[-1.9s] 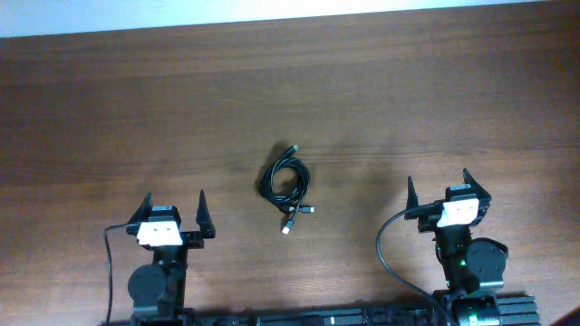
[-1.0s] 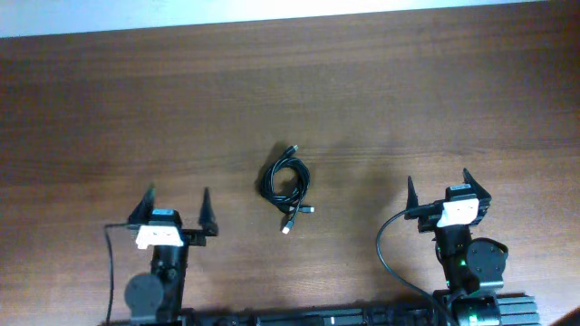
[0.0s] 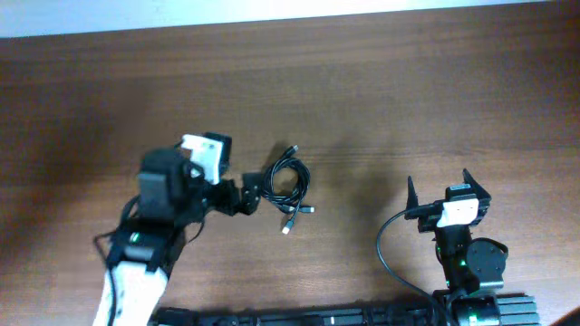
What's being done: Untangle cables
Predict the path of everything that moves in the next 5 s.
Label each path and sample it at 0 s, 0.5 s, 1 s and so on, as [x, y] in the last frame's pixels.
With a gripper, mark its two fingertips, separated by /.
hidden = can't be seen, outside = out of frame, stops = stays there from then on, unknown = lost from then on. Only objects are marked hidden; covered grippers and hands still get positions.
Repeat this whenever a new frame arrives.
black cable bundle: [285, 184] [288, 185] [282, 188] [271, 193] [274, 181] [277, 170] [279, 161] [278, 157] [275, 162] [284, 176] [297, 171]
robot's left gripper: [228, 164]/[266, 174] [254, 203]/[271, 189] [260, 169]/[261, 169] [243, 180]/[283, 177] [258, 233]/[267, 192] [260, 211]/[261, 210] [257, 158]/[259, 158] [244, 163]/[246, 162] [271, 170]/[273, 171] [272, 173]/[274, 174] [285, 162]/[287, 164]
robot's right gripper: [411, 178]/[461, 171] [411, 178]/[461, 171] [411, 178]/[461, 171] [397, 179]/[416, 181] [381, 173]/[415, 185] [367, 181]/[395, 192] [302, 177]/[316, 175] [280, 174]/[281, 174] [285, 163]/[304, 165] [293, 175]/[313, 163] [302, 176]/[303, 175]

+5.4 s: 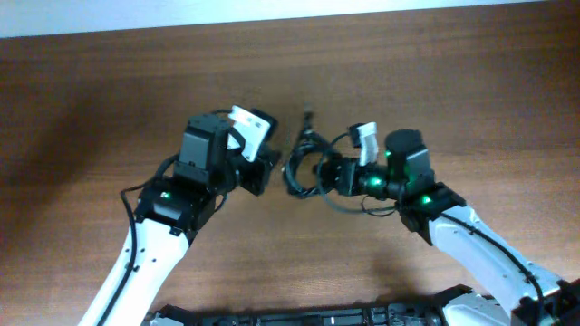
black cable bundle: [308, 163] [314, 144] [305, 142] [300, 150] [294, 169] [289, 181] [275, 173] [258, 158] [261, 160] [266, 171] [276, 178]
robot's left gripper: [270, 149]/[283, 156] [249, 166]/[284, 155] [273, 156]/[292, 146] [281, 163]/[282, 163] [238, 184]/[261, 183] [280, 177]/[285, 183] [238, 158]/[238, 157] [243, 163]/[243, 162] [257, 158]/[257, 158] [238, 153]/[238, 153] [266, 170]/[267, 170]
robot's right gripper: [317, 169]/[318, 169] [323, 145]/[323, 146] [308, 150]/[309, 150] [308, 154]/[308, 154] [327, 146]/[328, 146] [298, 192]/[298, 192] [291, 185]/[309, 175] [275, 176]/[284, 174] [303, 168]/[303, 168] [316, 172]/[346, 166] [288, 183]/[297, 171]

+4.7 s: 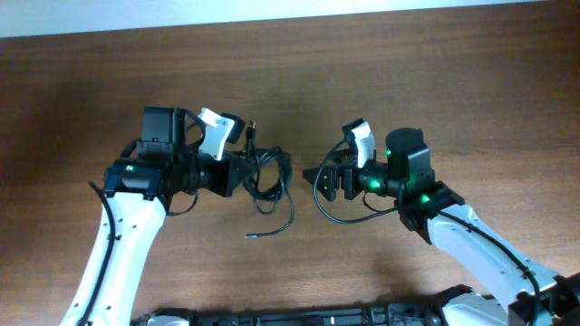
black cable bundle: [267, 177] [282, 178] [280, 184] [279, 187] [284, 186] [293, 182] [300, 177] [306, 177] [293, 181] [293, 179] [294, 176]
robot's left gripper: [254, 168]/[255, 168] [258, 162]/[279, 178] [247, 149]/[281, 146] [266, 132]/[267, 131] [284, 154]/[286, 154] [279, 166]/[282, 166] [285, 170]/[288, 170] [304, 173]/[306, 173] [251, 151]/[300, 150] [226, 171]/[266, 150] [201, 167]/[235, 138]
robot's right gripper: [305, 173]/[328, 156] [292, 177]/[293, 177] [291, 182]/[291, 182] [294, 188]/[295, 188] [297, 186]/[297, 185] [301, 186]/[301, 186] [311, 172]/[311, 173] [312, 174]/[312, 174] [309, 174]/[312, 175] [308, 178]/[328, 176] [291, 160]/[309, 156]

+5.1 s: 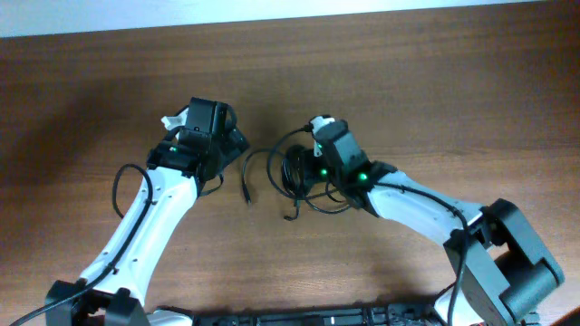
black cable bundle: [295, 176] [299, 172] [291, 172] [297, 172] [307, 167] [315, 164] [321, 161] [318, 166] [311, 174] [314, 173] [318, 169]
robot's left gripper: [201, 167]/[235, 139] [215, 179]/[246, 149] [230, 178]/[246, 145] [231, 167]/[231, 167] [211, 159]/[250, 145] [243, 152]/[281, 161] [271, 157]/[272, 157] [256, 143]/[256, 143] [278, 132]/[278, 132] [296, 148]/[296, 148] [318, 167]/[318, 167]
robot's right gripper: [295, 158]/[306, 156] [309, 150]/[310, 150] [293, 152]/[293, 152] [303, 154]/[303, 154] [320, 142]/[320, 142] [329, 141]/[329, 141] [329, 141]/[329, 141] [326, 147]/[327, 147] [316, 155]/[316, 155] [315, 155]/[316, 155] [320, 144]/[320, 144]

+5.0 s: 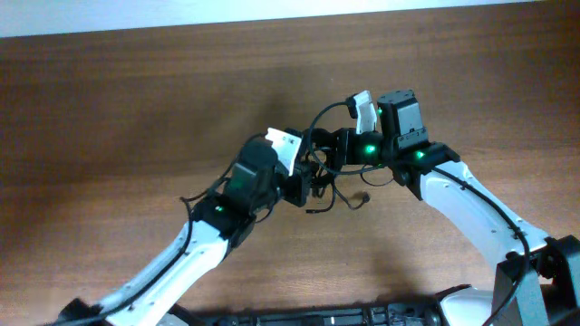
black cable bundle: [318, 168] [315, 169] [311, 165] [314, 167] [315, 167] [315, 167] [312, 170] [291, 153] [269, 153] [247, 152] [239, 147]
robot's left gripper: [318, 166]/[318, 166] [293, 167]/[318, 176] [275, 147]/[283, 149] [290, 147]/[305, 155] [293, 149]/[303, 156] [305, 161]/[305, 161] [286, 149]/[312, 161] [233, 161]/[270, 150] [268, 156]/[273, 153] [234, 145]/[234, 144] [220, 143]/[221, 143]
robot's right gripper: [319, 144]/[319, 144] [319, 145]/[319, 145] [318, 145]/[318, 145] [318, 147]/[318, 147] [318, 147]/[318, 147] [318, 148]/[318, 148] [319, 147]/[319, 147] [299, 132]/[299, 132] [288, 138]/[288, 138] [262, 184]/[285, 161] [262, 180]/[263, 180]

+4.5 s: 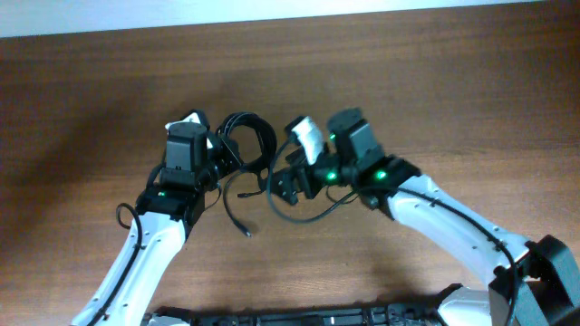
black cable bundle: [247, 152] [239, 147] [230, 141] [231, 142] [235, 145] [241, 143] [257, 149] [262, 150] [259, 149] [261, 150] [269, 151]
robot's left gripper: [234, 145]/[234, 144] [220, 143]/[221, 143] [211, 132]/[212, 132] [217, 134]/[218, 133] [216, 143]/[216, 142] [216, 130]/[216, 130] [244, 132]/[245, 132] [246, 135]/[246, 135] [244, 135]/[245, 135] [257, 135]/[258, 135] [268, 137]/[269, 137]
robot's right gripper: [262, 184]/[285, 161] [262, 180]/[263, 180] [268, 196]/[278, 182] [254, 172]/[274, 146] [273, 178]/[274, 177] [267, 211]/[290, 177] [285, 153]/[308, 135] [286, 153]/[304, 141] [284, 147]/[303, 139] [280, 152]/[299, 145] [278, 148]/[296, 141]

